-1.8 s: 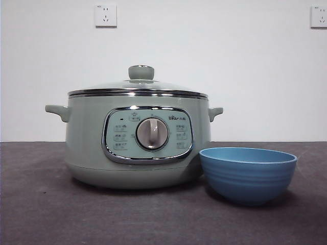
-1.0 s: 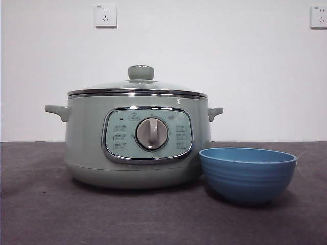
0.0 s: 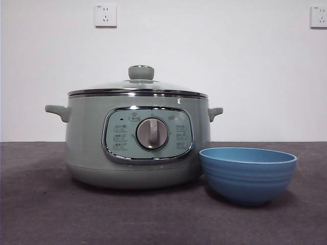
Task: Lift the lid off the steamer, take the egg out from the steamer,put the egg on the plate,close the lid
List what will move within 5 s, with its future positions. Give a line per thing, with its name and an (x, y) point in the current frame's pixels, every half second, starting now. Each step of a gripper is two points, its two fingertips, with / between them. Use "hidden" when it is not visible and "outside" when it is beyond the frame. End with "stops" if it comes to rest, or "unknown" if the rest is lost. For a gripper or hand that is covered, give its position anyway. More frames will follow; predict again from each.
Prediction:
glass lid with green knob: (138, 85) (138, 85) (138, 85) (138, 85) (138, 85) (138, 85) (138, 85) (138, 84) (133, 53) (126, 12) hidden
left gripper: outside outside outside outside (107, 26)/(138, 19) (126, 68)/(158, 58) (131, 81)/(160, 75) (132, 79)/(156, 76) (132, 77)/(156, 74) outside outside
right gripper: outside outside outside outside outside outside outside outside outside (240, 0)/(259, 20) (158, 29)/(192, 55)

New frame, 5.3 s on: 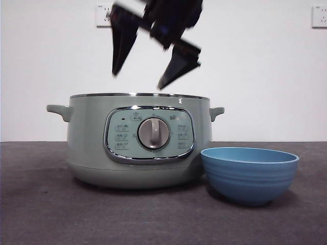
glass lid with green knob: hidden hidden hidden hidden hidden hidden hidden hidden hidden (124, 64) (133, 78)
brown egg: hidden hidden hidden hidden hidden (246, 70) (240, 153) hidden hidden hidden hidden
left gripper: outside outside outside outside outside outside outside outside outside (119, 50)/(144, 48) (127, 68)/(152, 66)
right gripper: (114, 76)/(159, 89) (116, 114)/(161, 124) (118, 131)/(160, 140) (127, 123)/(153, 129) (172, 89)/(199, 90) (231, 74)/(264, 68) (222, 163)/(252, 158) (227, 155)/(259, 156) (247, 27)/(288, 45) outside outside

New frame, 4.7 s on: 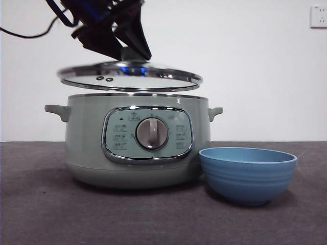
glass lid with green knob: (130, 74) (135, 81) (138, 85) stops
left gripper: (125, 62)/(149, 59) (129, 73)/(153, 70) (131, 79)/(157, 75) (130, 78)/(159, 70) outside outside outside outside outside outside outside

